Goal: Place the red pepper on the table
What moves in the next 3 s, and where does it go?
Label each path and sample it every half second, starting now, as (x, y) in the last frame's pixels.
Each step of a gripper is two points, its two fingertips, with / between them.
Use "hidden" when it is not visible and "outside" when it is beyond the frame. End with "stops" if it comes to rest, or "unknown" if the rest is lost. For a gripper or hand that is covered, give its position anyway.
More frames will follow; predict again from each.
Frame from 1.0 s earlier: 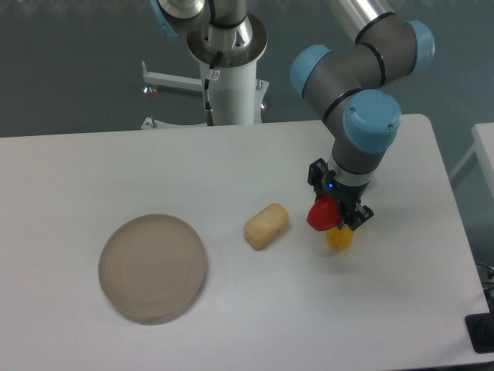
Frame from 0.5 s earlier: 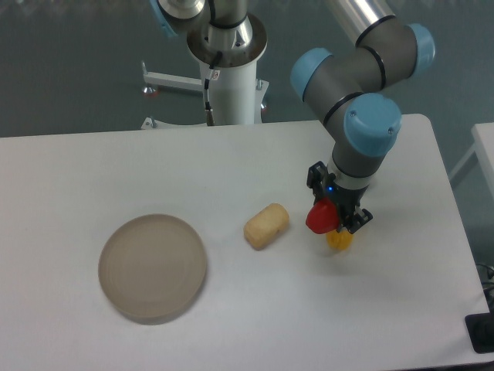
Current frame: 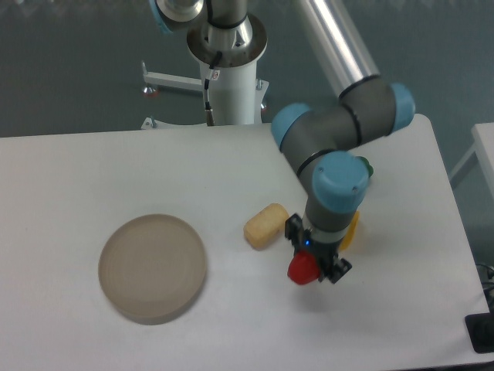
red pepper: (304, 267) (291, 287) (286, 291) (284, 294) stops
gripper: (316, 270)/(306, 260) (302, 295)/(291, 284) (306, 300)/(283, 277) (309, 301)/(279, 271) (334, 279)/(300, 250) (351, 227)/(323, 193) (343, 234)/(315, 200)

